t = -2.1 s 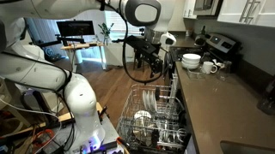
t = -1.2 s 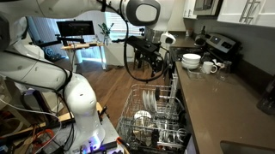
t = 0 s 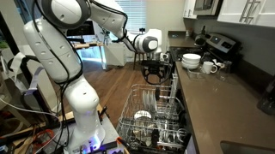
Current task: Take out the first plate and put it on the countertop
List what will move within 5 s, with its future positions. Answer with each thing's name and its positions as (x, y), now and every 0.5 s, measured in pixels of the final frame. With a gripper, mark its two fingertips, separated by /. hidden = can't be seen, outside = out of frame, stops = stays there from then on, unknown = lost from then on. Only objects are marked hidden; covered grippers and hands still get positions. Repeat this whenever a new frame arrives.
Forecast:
gripper: (160, 83)/(148, 82) (159, 85)/(148, 84) (159, 88)/(149, 88) (161, 92)/(151, 92) (163, 93)/(154, 93) (163, 92)/(153, 93) (161, 93)/(152, 93) (161, 94)/(152, 93) (160, 95)/(152, 95) stops

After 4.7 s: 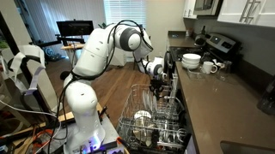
white plate: (155, 102) (155, 102) (155, 102) (155, 102) (155, 99) (158, 91) (160, 85) (164, 83) (169, 82) (170, 78) (174, 77)
gripper: (158, 96)/(154, 95) (158, 96)/(153, 96) (156, 96)/(155, 96) (155, 95)/(154, 94) (155, 91)/(155, 91) (157, 85)/(156, 84) (157, 78)/(156, 78) (161, 76)/(160, 76) (163, 77)/(162, 77) (163, 72)/(162, 72) (166, 72)/(165, 72)

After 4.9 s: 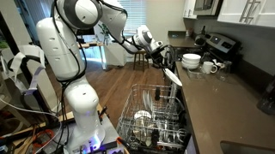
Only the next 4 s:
white plate: (173, 77) (178, 80) (184, 83) (189, 85) (194, 87) (196, 88) stops
gripper: (165, 71)/(165, 72) (170, 75)/(170, 76) (175, 79)/(174, 79) (179, 82)/(179, 83) (185, 83)/(184, 84) (186, 87)/(185, 88) (188, 89)/(184, 91) (184, 86)/(175, 90) (173, 79)/(164, 84)

